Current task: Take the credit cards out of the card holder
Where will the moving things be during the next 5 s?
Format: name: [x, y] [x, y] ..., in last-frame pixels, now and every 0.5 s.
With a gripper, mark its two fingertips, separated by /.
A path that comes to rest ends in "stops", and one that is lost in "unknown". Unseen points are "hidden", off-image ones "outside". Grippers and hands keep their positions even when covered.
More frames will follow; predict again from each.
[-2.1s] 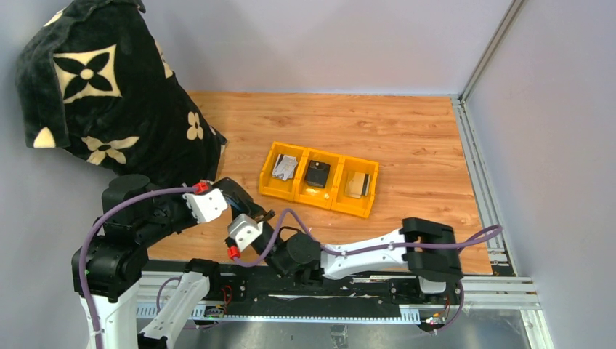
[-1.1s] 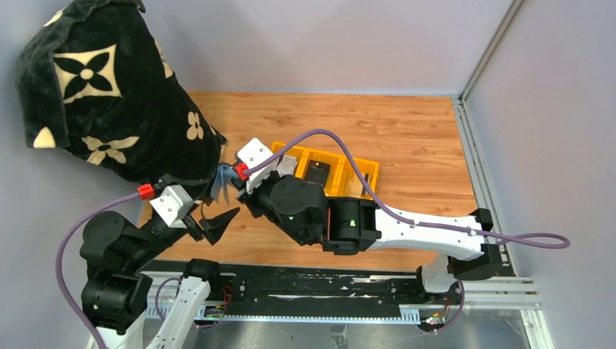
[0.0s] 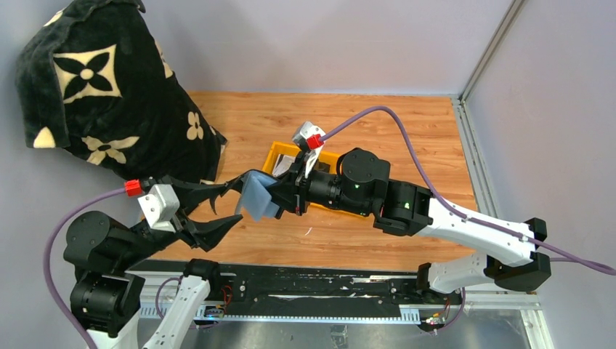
black card holder with blue sleeves: [254, 194] [237, 185] [223, 179] [235, 191] [245, 204] [251, 210] [250, 200] [239, 177] [250, 171] [263, 177] [266, 184]
silver credit card: hidden hidden hidden hidden [227, 202] [234, 204] [239, 195] [237, 175] [245, 170] [254, 175] [255, 182]
robot's left gripper: [227, 187]/[242, 214] [226, 185]/[246, 212] [196, 172]/[225, 190] [205, 179]/[225, 195] [215, 192]/[229, 211] [225, 200]/[231, 213] [233, 207]/[234, 209] [237, 172]/[238, 172] [240, 174]/[240, 175] [253, 181]/[253, 182] [254, 188]/[254, 189]
robot's right gripper: [258, 191]/[260, 189] [238, 180]/[240, 179] [231, 178]/[234, 176] [238, 184]/[240, 182] [255, 202]/[256, 200] [265, 215]/[266, 211] [269, 207]/[270, 204] [284, 177]/[292, 162] [266, 178]/[273, 168] [264, 195]/[267, 185] [266, 186]/[266, 180]

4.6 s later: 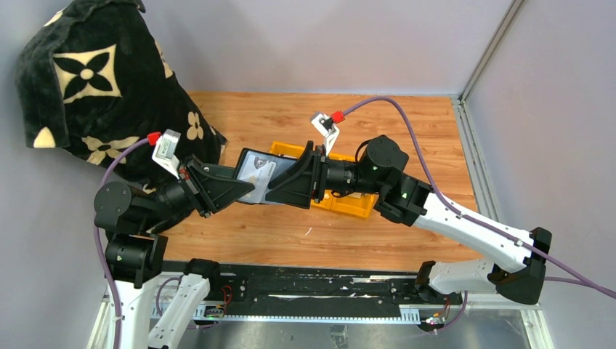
black card holder with blue sleeves: [264, 177] [266, 187] [258, 186] [259, 187] [259, 187] [259, 189] [255, 191] [254, 188] [248, 178] [234, 173] [239, 180]
silver credit card: [256, 176] [255, 184] [254, 186] [255, 187] [256, 187] [258, 190] [258, 193] [260, 194] [263, 192] [276, 182] [288, 161]
robot's left gripper: [253, 183]/[253, 184] [254, 190]/[254, 191] [254, 189]/[255, 195] [255, 189]/[255, 190] [254, 189]/[254, 189] [255, 190]/[255, 190] [251, 185]/[251, 186] [249, 181]/[249, 181] [241, 173]/[241, 173] [225, 165]/[225, 165] [232, 172]/[233, 173]
robot's right gripper: [266, 194]/[268, 184] [262, 181]/[262, 178] [257, 182]/[257, 182] [262, 189]/[261, 185] [263, 189]/[263, 189] [266, 191]/[266, 191] [269, 194]/[269, 194] [270, 195]/[270, 195] [271, 195]/[271, 195] [295, 180]/[295, 180] [304, 157]/[304, 157]

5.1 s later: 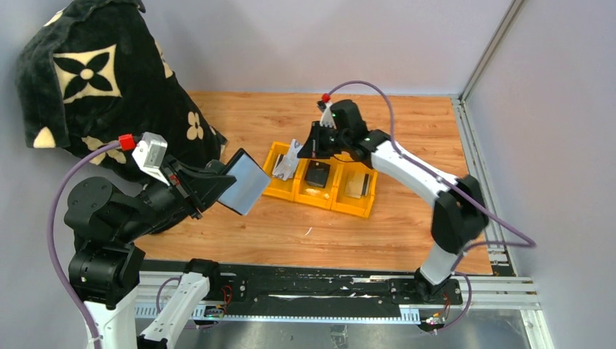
black card holder with blue sleeves: [241, 181] [244, 183] [246, 185] [250, 188] [258, 197] [262, 204] [263, 207] [261, 204] stops
robot's left gripper: [234, 174]/[235, 174] [239, 177]/[239, 178] [241, 180]/[241, 181] [243, 182]/[243, 183] [247, 189]/[247, 190] stops
robot's right gripper: [298, 156]/[298, 156] [282, 162]/[282, 162] [279, 162]/[286, 162] [276, 135]/[294, 132] [286, 201]/[286, 179] [281, 223]/[275, 202] [291, 247]/[281, 222] [284, 228]/[283, 223] [280, 216]/[280, 213] [271, 209]/[268, 194] [260, 204]/[260, 203]

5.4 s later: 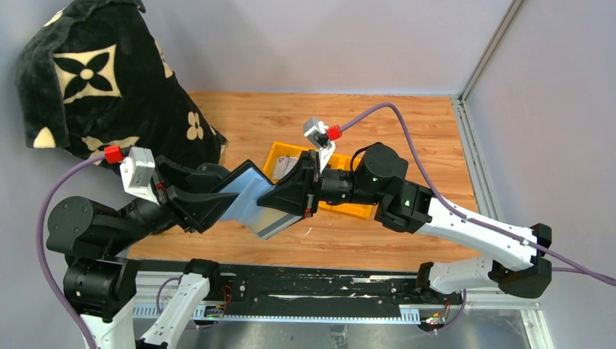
robot's left gripper: [230, 173]/[239, 191] [237, 187]/[246, 209] [241, 201]/[242, 204] [251, 198]/[251, 199] [251, 197]/[251, 198] [251, 199]/[251, 200] stops
robot's right gripper: [257, 199]/[257, 198] [254, 196]/[254, 194] [245, 201]/[245, 200] [286, 236]/[284, 226] [289, 235]/[287, 226] [286, 227]/[286, 227] [287, 224]/[287, 224] [290, 223]/[289, 199] [290, 222]/[287, 190] [288, 221]/[285, 213] [286, 218]/[285, 216]

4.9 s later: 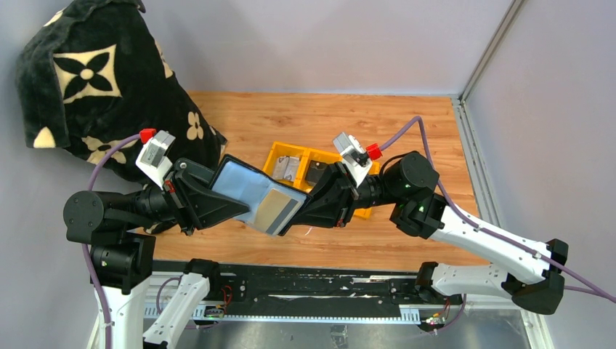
black card holder with blue sleeves: [257, 194] [258, 195] [253, 194] [248, 192] [232, 194] [234, 201] hidden [222, 206] [246, 218] [255, 225] [258, 224]
gold credit card: [275, 211] [274, 214] [271, 211] [267, 206] [241, 204] [244, 209] hidden hidden [242, 228] stops
robot's left gripper: [249, 202]/[249, 203] [249, 202]/[249, 203] [249, 203]/[249, 204] [246, 194]/[247, 218] [220, 186]/[240, 219] [219, 194]/[238, 225] [222, 192]/[243, 223] [214, 197]/[222, 204] [232, 204]/[244, 230] [245, 220]/[247, 232] [250, 224]/[250, 231]
robot's right gripper: [286, 219]/[285, 215] [283, 220]/[276, 196] [265, 217]/[260, 188] [255, 198]/[256, 196] [241, 196]/[242, 194] [251, 190]/[252, 188] [240, 186]/[241, 184] [247, 204]/[248, 202] [260, 222]/[260, 220] [264, 231]/[264, 229] [264, 230]/[264, 229]

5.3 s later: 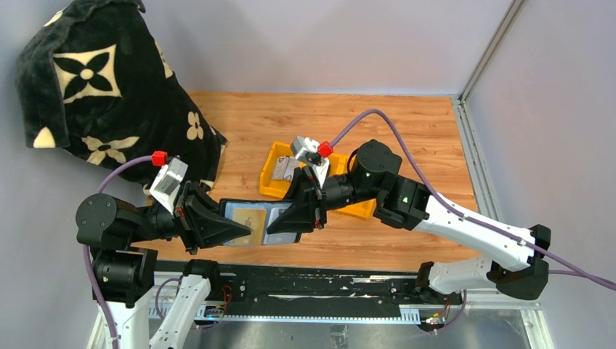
black card holder with blue sleeves: [260, 223] [254, 195] [253, 187] [253, 187] [253, 191] [255, 196] stops
gold credit card: [247, 227] [246, 200] [247, 192] [248, 192] [250, 195] [253, 200] [254, 202] [259, 202] [271, 199] [285, 195] [292, 193]
robot's left gripper: [251, 225]/[251, 226] [250, 202]/[250, 203] [248, 186]/[248, 187] [251, 192]/[251, 192] [253, 194]/[254, 195] [255, 198]/[256, 200] stops
robot's right gripper: [266, 227]/[265, 222] [289, 180]/[291, 161] [279, 181]/[280, 167] [264, 193]/[262, 186] [259, 194]/[257, 191] [256, 198]/[256, 198] [262, 204]/[261, 203] [269, 204]/[269, 204] [267, 203]/[265, 199] [272, 200]/[272, 200] [329, 166]/[329, 166]

